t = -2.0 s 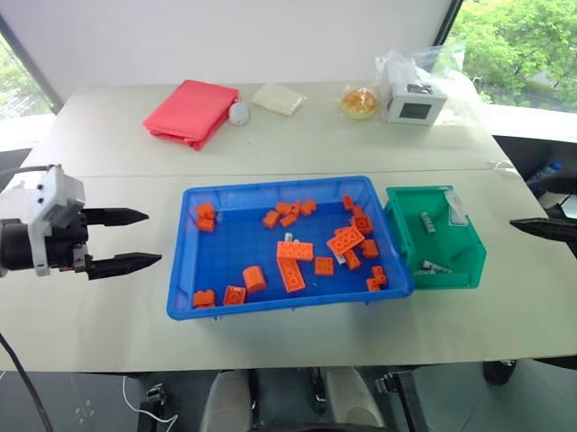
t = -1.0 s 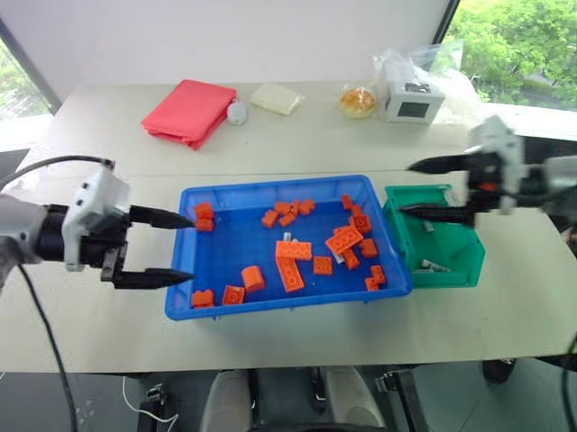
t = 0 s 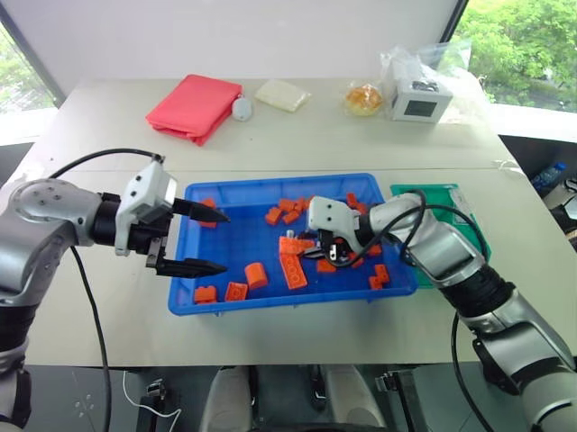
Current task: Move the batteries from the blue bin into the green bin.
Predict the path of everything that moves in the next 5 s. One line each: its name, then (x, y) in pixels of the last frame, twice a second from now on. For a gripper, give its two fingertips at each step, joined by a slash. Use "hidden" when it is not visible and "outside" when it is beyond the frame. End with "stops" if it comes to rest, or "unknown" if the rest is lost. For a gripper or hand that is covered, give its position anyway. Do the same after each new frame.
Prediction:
grey battery: (288, 243) (288, 242) (286, 241) (288, 242) (287, 243) (289, 242) (301, 234) (314, 211) stops
grey battery: hidden hidden (300, 245) (298, 245) (298, 245) (296, 245) hidden (332, 244) (333, 247) (326, 248) (319, 252)
long orange brick: (297, 247) (251, 244) (214, 242) stops
left gripper: (230, 220)/(227, 269) (233, 217)/(232, 266) (237, 214)/(236, 263) (237, 204)/(237, 253) (242, 206)/(242, 255) (241, 204)/(241, 253) (242, 201)/(242, 249) (248, 201)/(247, 248) (248, 201)/(247, 247) stops
right gripper: (297, 236)/(298, 256) (286, 232)/(283, 252) (283, 231)/(273, 252) (294, 237)/(284, 257) (296, 238)/(285, 261) (281, 239)/(281, 249) (299, 237)/(299, 252) (336, 230)/(332, 255) (345, 235)/(337, 258) (340, 237)/(333, 260) (332, 234)/(329, 263)

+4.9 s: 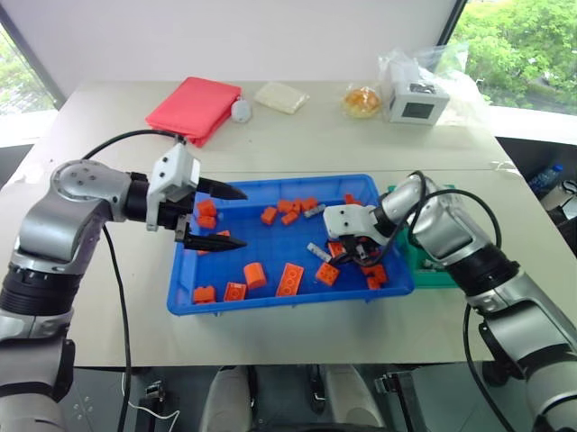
grey battery: (314, 211) (314, 211) (314, 211) (314, 211) (314, 211) (314, 211) (314, 211) (312, 212) (345, 220) (407, 249) (420, 251)
grey battery: (319, 252) (317, 253) (339, 228) (361, 203) (414, 181) (426, 244) hidden hidden (431, 247) stops
square orange brick: (327, 274) (326, 276) (332, 277) (338, 278) stops
small orange brick: (308, 204) (308, 204) (308, 204) (308, 204) (308, 204) (308, 204) (308, 204) (319, 202) (329, 202) stops
left gripper: (247, 197)/(247, 244) (248, 193)/(248, 239) (250, 195)/(249, 241) (252, 196)/(250, 243) (255, 198)/(253, 244) (266, 195)/(263, 242) (253, 194)/(253, 241) (248, 192)/(250, 239) (258, 191)/(259, 237) (271, 193)/(269, 238) (267, 200)/(265, 247)
right gripper: (334, 236)/(329, 262) (324, 228)/(331, 266) (345, 212)/(349, 239) (367, 196)/(367, 212) (419, 181)/(414, 189) (416, 166)/(399, 193) (346, 189)/(339, 213) (318, 205)/(314, 219) (352, 199)/(347, 211) (415, 182)/(405, 207) (367, 216)/(370, 242)

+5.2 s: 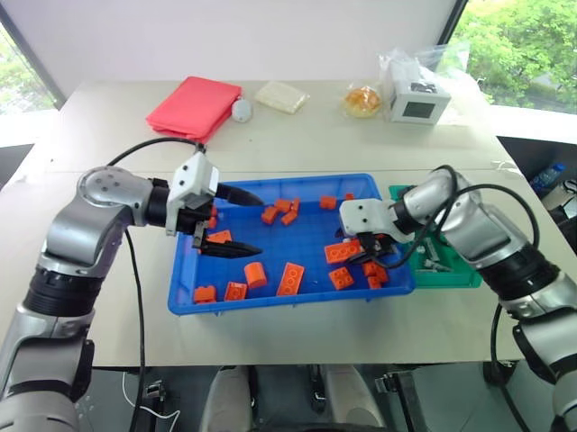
grey battery: (349, 251) hidden (349, 252) (349, 252) (350, 253) (350, 253) (346, 250) (336, 243) (323, 233) (335, 227) (377, 221)
long orange brick: (343, 252) (338, 249) (306, 249) (280, 252) (254, 255) stops
left gripper: (263, 203)/(262, 251) (259, 203)/(259, 252) (261, 200)/(261, 247) (265, 199)/(263, 246) (268, 198)/(266, 245) (268, 196)/(266, 243) (268, 192)/(266, 240) (267, 191)/(266, 238) (265, 191)/(264, 236) (263, 192)/(263, 238) (262, 195)/(262, 240)
right gripper: (336, 234)/(347, 260) (343, 239)/(341, 257) (334, 234)/(335, 260) (344, 232)/(344, 264) (354, 230)/(352, 267) (360, 237)/(353, 267) (358, 239)/(353, 263) (348, 233)/(343, 259) (334, 224)/(325, 255) (342, 218)/(332, 247) (383, 215)/(374, 236)

